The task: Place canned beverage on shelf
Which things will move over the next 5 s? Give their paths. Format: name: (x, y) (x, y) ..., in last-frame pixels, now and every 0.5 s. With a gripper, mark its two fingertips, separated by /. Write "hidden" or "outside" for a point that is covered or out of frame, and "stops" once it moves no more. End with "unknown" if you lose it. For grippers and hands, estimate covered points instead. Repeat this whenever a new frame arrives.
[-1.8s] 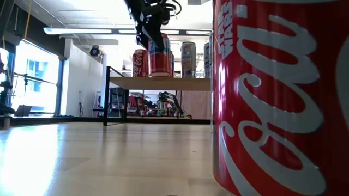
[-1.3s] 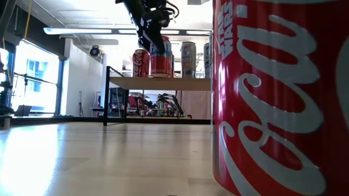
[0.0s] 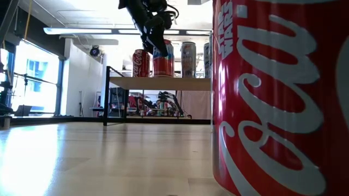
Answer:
robot's left gripper: (162, 62)/(165, 57) (159, 63)/(164, 58) (160, 62)/(165, 57) (159, 62)/(166, 57) (143, 52)/(151, 44) (115, 37)/(123, 21) (126, 6)/outside outside outside outside (253, 32)/outside

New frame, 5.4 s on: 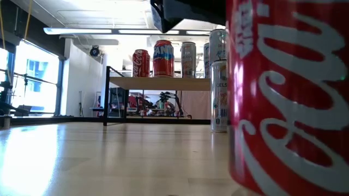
red Coca-Cola can: (292, 93) (271, 57) (211, 29) (145, 21) (127, 29) (134, 42) (137, 50) (134, 52) (134, 57) stops
robot's left gripper: (275, 32)/outside (272, 7)/outside (196, 10)/outside (140, 5)/outside (122, 16)/(135, 13) (125, 33)/(137, 29) (132, 44)/(143, 39) (129, 46)/(140, 41) (127, 51)/(138, 46) (131, 55)/(141, 50) (131, 55)/(141, 50)

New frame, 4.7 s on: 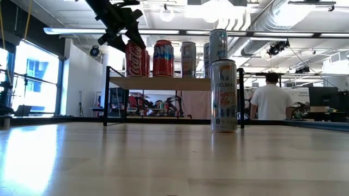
robot's left gripper: (131, 55)/(141, 50) (130, 54)/(142, 49) (132, 54)/(143, 48) (131, 53)/(143, 46) (127, 48)/(140, 41) (111, 44)/(125, 33) (145, 39)/(158, 19) (193, 45)/(212, 27) (207, 55)/(231, 43) (208, 64)/(232, 54) (213, 73)/(234, 64)

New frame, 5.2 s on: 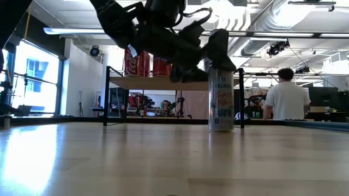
white and orange Celsius can: (221, 96) (222, 96) (221, 82) (217, 69) (210, 61) (203, 52) (197, 47) (193, 50) (192, 52) stops
robot's left gripper: (212, 79)/(233, 70) (219, 80)/(235, 73) (224, 68)/(237, 60) (214, 39)/(227, 31) (202, 34)/(215, 28) (195, 36)/(208, 30) (192, 34)/(205, 30) (189, 37)/(201, 34) (187, 41)/(199, 38) (187, 43)/(198, 40) (186, 43)/(200, 39)

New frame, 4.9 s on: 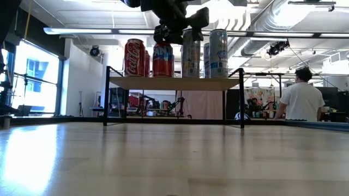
robot's left gripper: (185, 43)/(199, 39) (186, 42)/(201, 37) (185, 43)/(202, 37) (184, 35)/(202, 30) (181, 25)/(199, 21) (180, 5)/(198, 0) (179, 7)/(200, 1) (190, 33)/(208, 24) (194, 37)/(201, 34) (193, 43)/(197, 41) (191, 44)/(195, 43)

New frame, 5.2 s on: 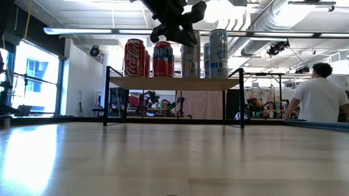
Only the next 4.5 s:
robot's left gripper: (190, 45)/(194, 44) (192, 43)/(196, 41) (170, 13)/(178, 8) outside (71, 4)/outside (71, 1)/outside (90, 16)/(81, 5) (101, 42)/(95, 33) (104, 62)/(101, 57) (103, 70)/(102, 66)

